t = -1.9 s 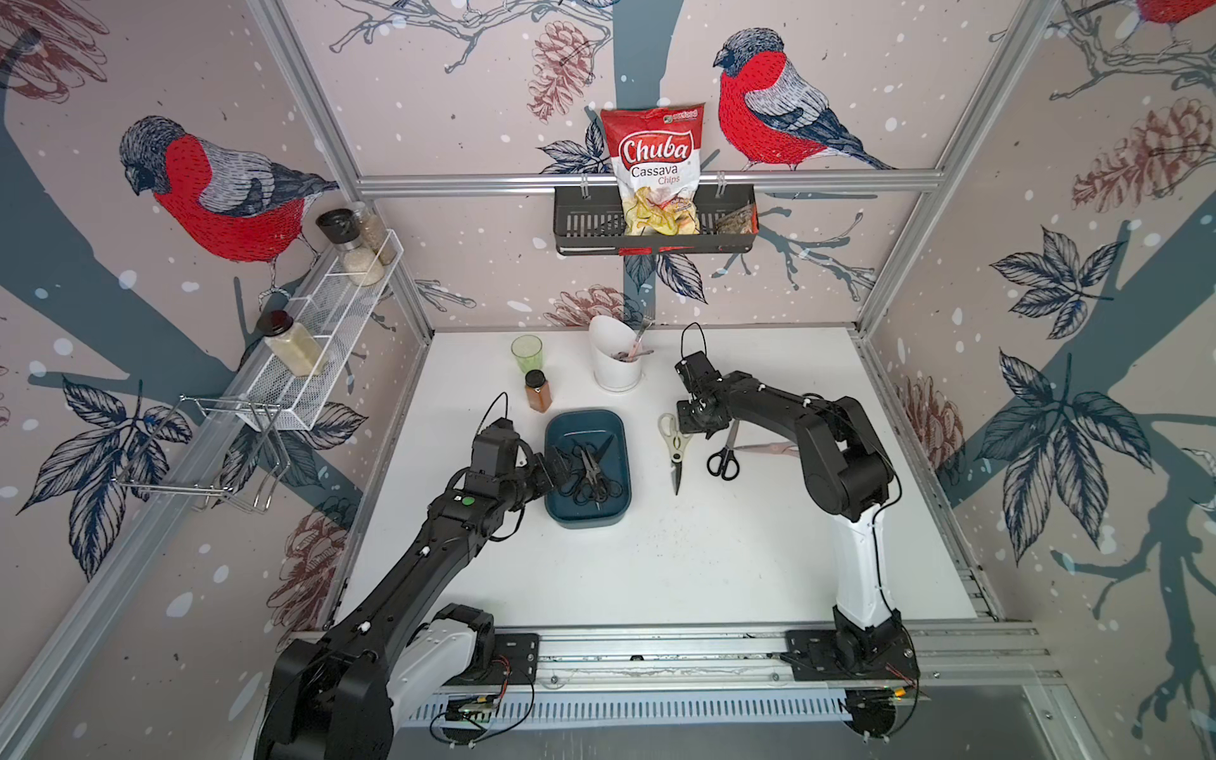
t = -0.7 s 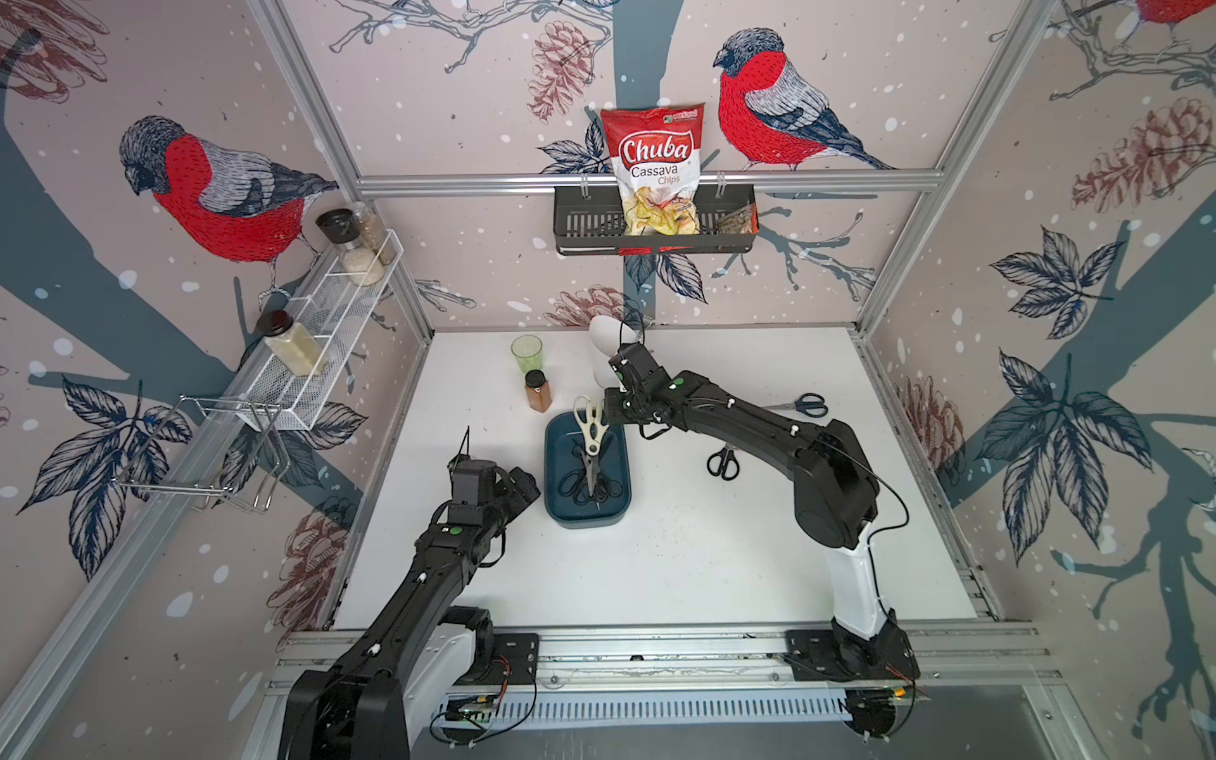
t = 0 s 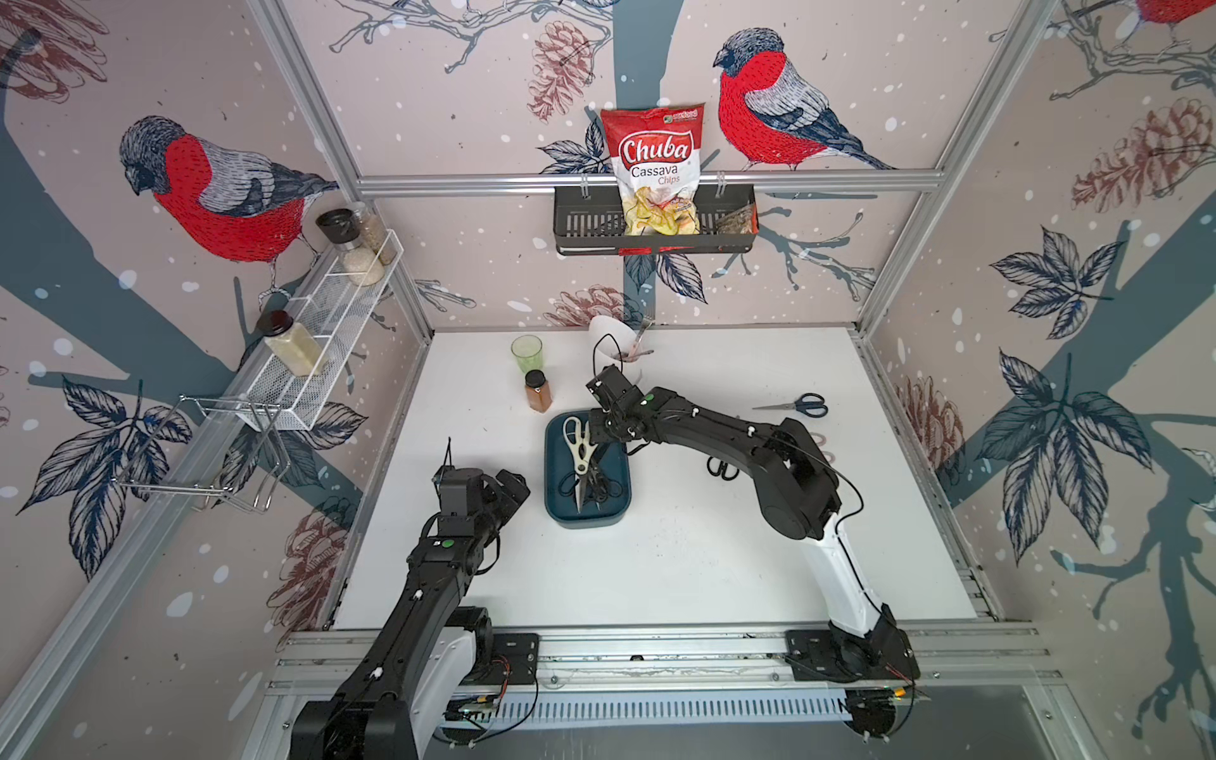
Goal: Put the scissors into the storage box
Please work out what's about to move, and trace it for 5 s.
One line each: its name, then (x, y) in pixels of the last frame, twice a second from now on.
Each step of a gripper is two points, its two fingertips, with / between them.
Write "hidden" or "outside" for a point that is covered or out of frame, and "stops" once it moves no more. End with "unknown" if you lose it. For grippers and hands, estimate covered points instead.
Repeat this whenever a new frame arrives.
small black scissors: (726, 456) (726, 456) (726, 456) (726, 456) (726, 456) (726, 456) (726, 456) (726, 456) (727, 452) (728, 446) (696, 424)
robot's left gripper: (495, 512)/(522, 479) (494, 509)/(521, 477) (497, 493)/(524, 461) (513, 474)/(541, 448) (544, 475)/(576, 454) (557, 474)/(590, 455) (556, 474)/(590, 455) (556, 470)/(590, 451) (556, 468)/(590, 450) (552, 466)/(587, 448) (526, 475)/(559, 450)
robot's right gripper: (598, 429)/(600, 429) (593, 432)/(600, 432) (597, 404)/(609, 404) (673, 412)/(685, 415) (724, 456)/(738, 459) (737, 466)/(750, 468) (734, 471)/(745, 473) (733, 467)/(743, 469) (735, 463)/(741, 463) (735, 461)/(738, 461) (711, 438)/(714, 438)

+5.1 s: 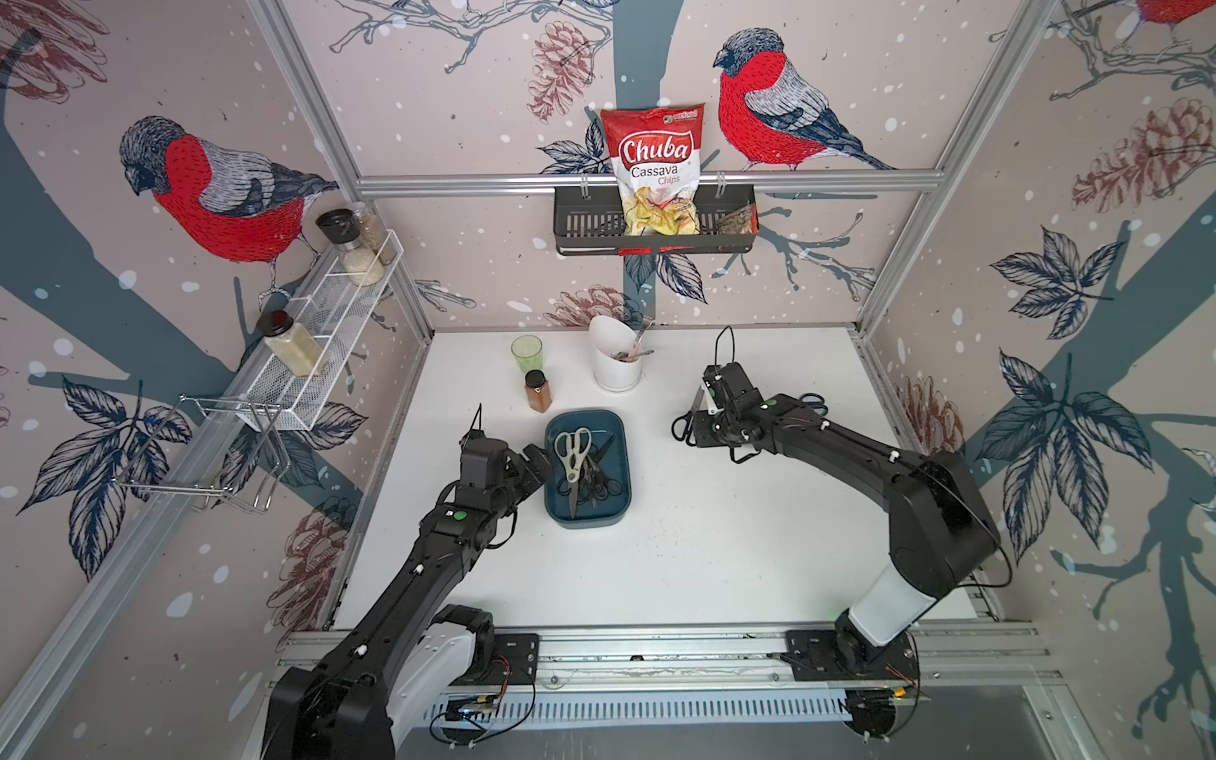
small black scissors: (690, 420) (620, 447) (596, 462) (583, 475) (576, 484) stops
robot's left gripper: (518, 481)/(550, 454) (507, 510)/(533, 478) (510, 508)/(536, 476) (509, 504)/(534, 473) (506, 481)/(536, 454) (534, 451)/(568, 432) (579, 453)/(617, 442) (594, 468)/(633, 458) stops
robot's right gripper: (699, 430)/(702, 430) (630, 441)/(633, 440) (590, 476)/(593, 474) (590, 483)/(595, 479) (605, 448)/(617, 443) (709, 427)/(722, 430) (810, 446)/(828, 460) (812, 443)/(830, 458) (803, 445)/(820, 459) (797, 430)/(816, 443) (795, 431)/(813, 444)

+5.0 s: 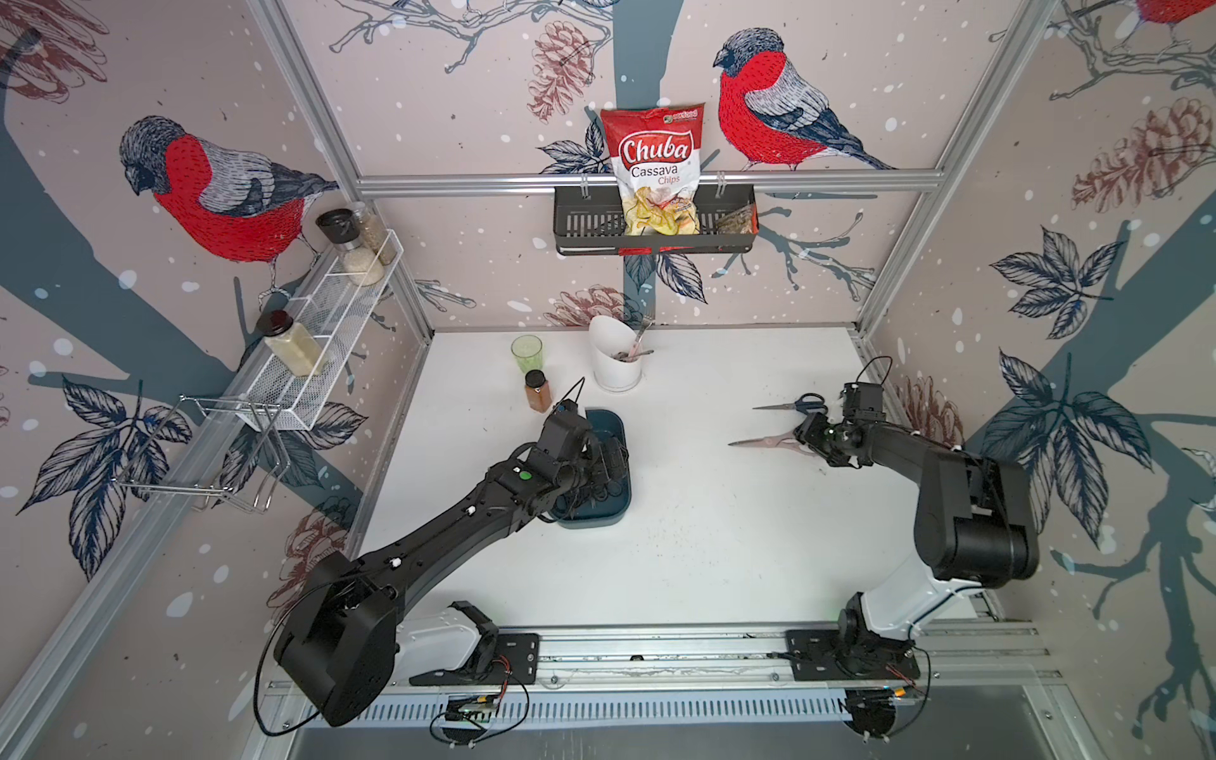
pink scissors: (785, 441) (773, 446) (749, 464) (739, 463) (729, 462) (722, 462) (723, 465) (723, 467) (711, 462) (697, 463) (693, 464)
robot's left gripper: (587, 464)/(626, 454) (586, 464)/(626, 454) (586, 462)/(626, 453) (583, 462)/(623, 453) (579, 466)/(619, 456) (574, 468)/(615, 459) (572, 468)/(612, 458) (571, 467)/(612, 458) (553, 472)/(593, 458) (512, 480)/(544, 454) (517, 481)/(549, 455)
robot's right gripper: (794, 432)/(813, 445) (781, 443)/(800, 454) (754, 458)/(775, 467) (724, 459)/(745, 461) (755, 444)/(774, 448) (757, 455)/(769, 458) (751, 460)/(763, 463) (757, 458)/(758, 458) (745, 449)/(746, 449) (701, 415)/(702, 415) (699, 429)/(700, 430)

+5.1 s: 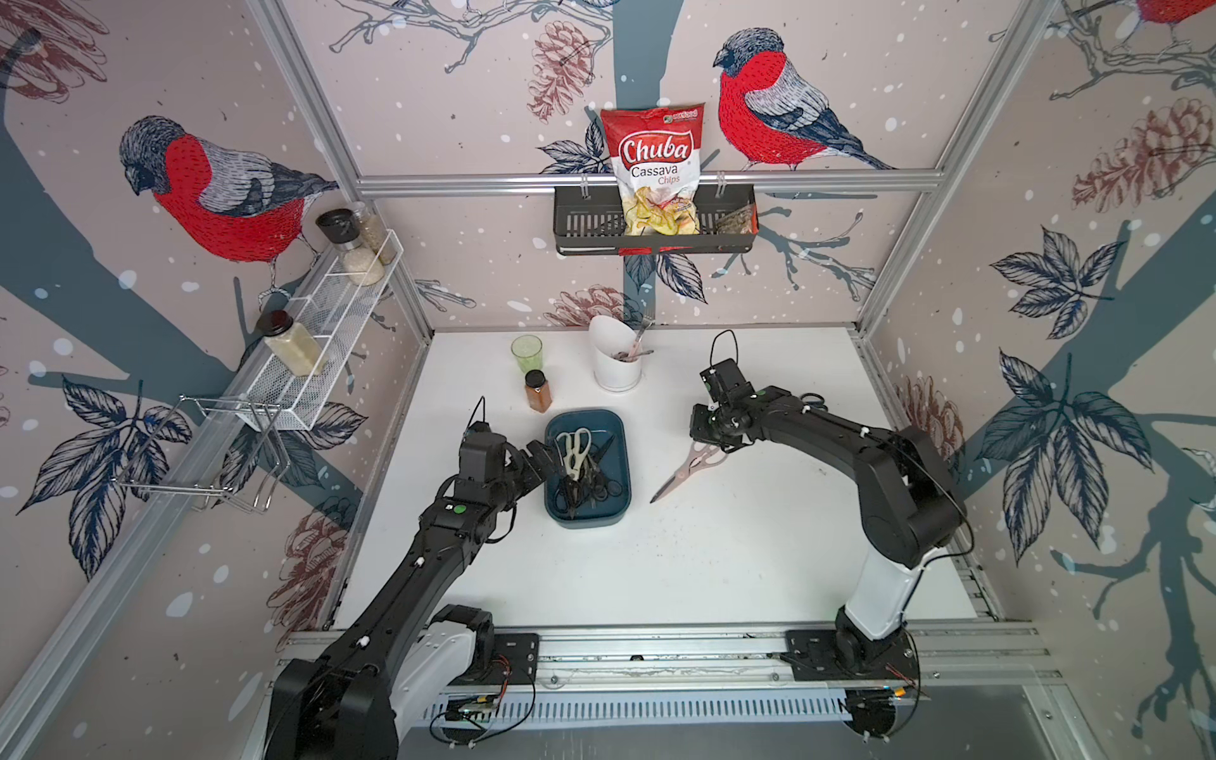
pink scissors: (693, 464) (693, 464) (695, 461) (697, 458) (699, 450) (656, 437) (587, 452) (584, 466) stops
robot's left gripper: (520, 475)/(553, 451) (522, 475)/(557, 453) (522, 477)/(557, 455) (521, 475)/(556, 454) (519, 473)/(554, 452) (517, 478)/(550, 455) (498, 499)/(527, 469) (496, 497)/(524, 467) (501, 486)/(530, 458) (528, 466)/(559, 443) (569, 458)/(605, 443)
robot's right gripper: (692, 432)/(702, 434) (689, 438)/(698, 439) (688, 443)/(696, 444) (689, 439)/(690, 440) (689, 424)/(690, 424) (649, 401)/(651, 402) (569, 411)/(571, 411) (570, 436)/(571, 436) (568, 429)/(580, 430) (649, 399)/(663, 402) (783, 426)/(798, 435)

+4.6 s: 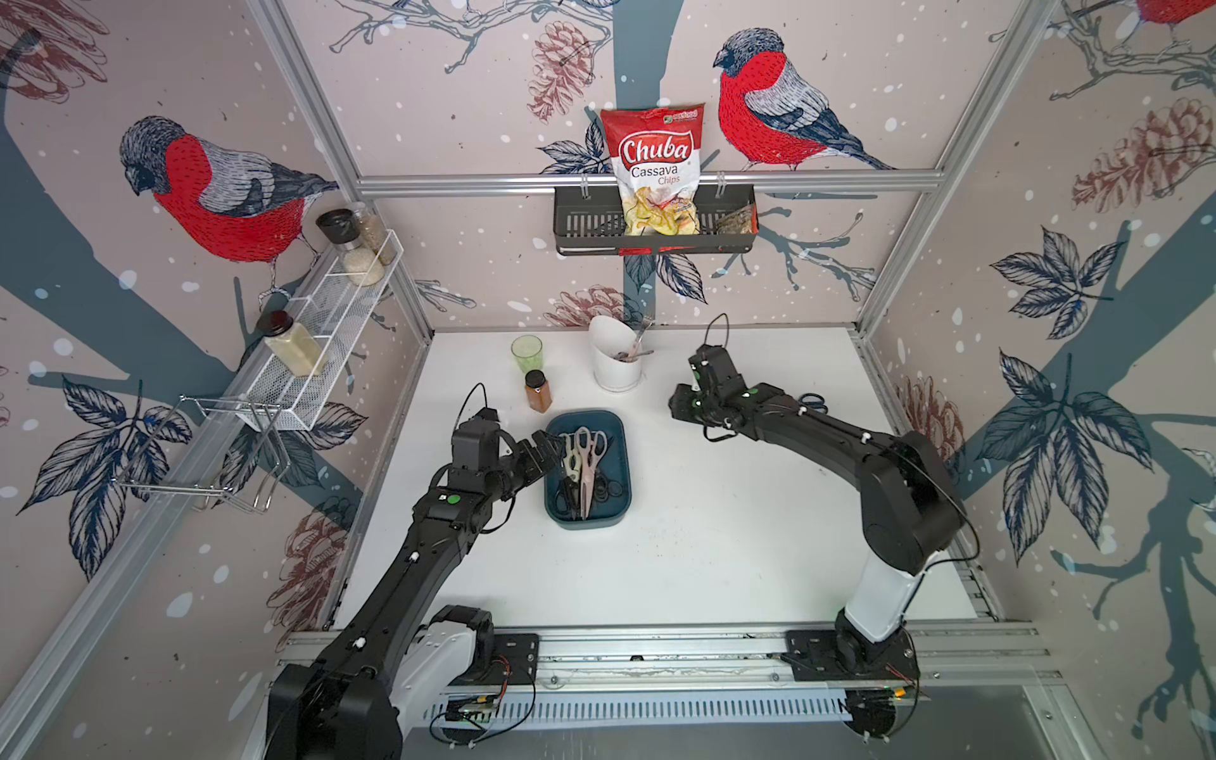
blue-handled scissors: (798, 405) (798, 405) (798, 405) (798, 405) (784, 416) (759, 434) (738, 457) stops
robot's left gripper: (532, 464)/(563, 441) (573, 459)/(610, 444) (575, 460)/(613, 447) (573, 463)/(611, 449) (573, 463)/(611, 449) (571, 463)/(609, 449) (568, 464)/(606, 450) (568, 465)/(606, 451) (562, 467)/(600, 454) stops
robot's right gripper: (669, 403)/(683, 406) (792, 425)/(807, 434) (805, 402)/(819, 411) (800, 402)/(815, 410) (792, 404)/(807, 411) (759, 434)/(775, 439) (733, 459)/(750, 460) (731, 441)/(748, 446) (741, 450)/(756, 457) stops

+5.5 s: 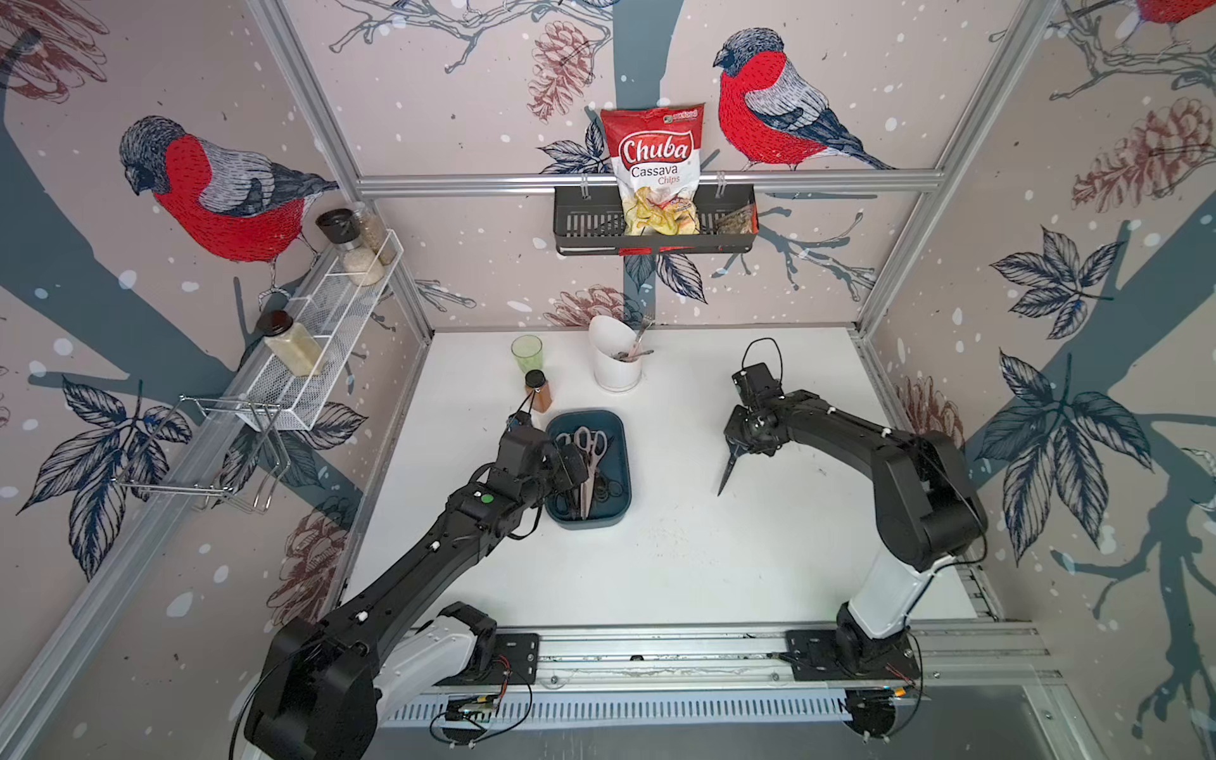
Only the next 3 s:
blue-handled scissors: (733, 454) (660, 441) (597, 451) (583, 460) stops
robot's left gripper: (546, 470)/(585, 455) (508, 478)/(541, 452) (494, 506)/(522, 475) (493, 506)/(521, 474) (471, 478)/(503, 448) (450, 447)/(492, 431) (470, 435)/(514, 429)
robot's right gripper: (736, 436)/(743, 440) (655, 415)/(663, 417) (578, 436)/(585, 437) (572, 434)/(586, 435) (665, 384)/(680, 387) (816, 423)/(832, 428) (816, 438)/(835, 441)

